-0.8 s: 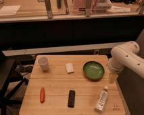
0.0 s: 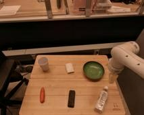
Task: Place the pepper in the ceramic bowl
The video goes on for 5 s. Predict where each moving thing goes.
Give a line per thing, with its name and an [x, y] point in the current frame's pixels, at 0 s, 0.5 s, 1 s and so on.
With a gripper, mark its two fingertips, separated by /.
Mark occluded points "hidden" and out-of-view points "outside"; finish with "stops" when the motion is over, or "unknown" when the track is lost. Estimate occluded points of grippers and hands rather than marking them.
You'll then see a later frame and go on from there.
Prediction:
robot's right gripper: [111, 83]/[107, 66] [111, 83]/[107, 66] [111, 83]/[107, 66] [105, 82]/[101, 66] [99, 82]/[94, 66] [90, 83]/[84, 67] [83, 84]/[75, 69] [76, 85]/[67, 71] [71, 87]/[61, 73] [67, 89]/[57, 76] [66, 88]/[56, 78]

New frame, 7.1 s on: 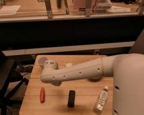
robot's right gripper: [59, 84]/[58, 84] [59, 85]/[58, 84] [59, 85]/[58, 84] [60, 85]/[59, 84] [60, 85]/[59, 85] [59, 85]/[58, 85] [55, 86]/[54, 86] [48, 88]/[47, 88] [44, 90]/[40, 90] [51, 89]/[38, 88] [52, 89]/[35, 89]

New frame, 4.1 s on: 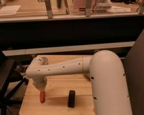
red pepper: [42, 95] [42, 95] [42, 95] [42, 95] [42, 95] [43, 95] [47, 94] [50, 91] [52, 87] [54, 82] [57, 79]
robot's right gripper: [45, 90]/[39, 90] [51, 90]/[37, 89] [52, 89]/[36, 89] [52, 90]/[35, 90] [52, 91]/[36, 92] [49, 92]/[40, 93] [47, 92]/[45, 92] [50, 88]/[49, 88] [53, 84]/[52, 84] [56, 79]/[54, 79] [58, 76]/[57, 75]

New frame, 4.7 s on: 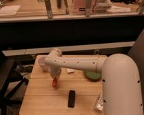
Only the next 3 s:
red pepper: [55, 81] [59, 78] [63, 75] [67, 72] [72, 70] [79, 69] [84, 68]
robot's right gripper: [56, 78]/[55, 78] [59, 75]/[58, 74] [63, 72]/[62, 71] [68, 70]/[66, 70] [74, 69]/[73, 68] [81, 68]/[80, 67] [86, 67]/[85, 66]

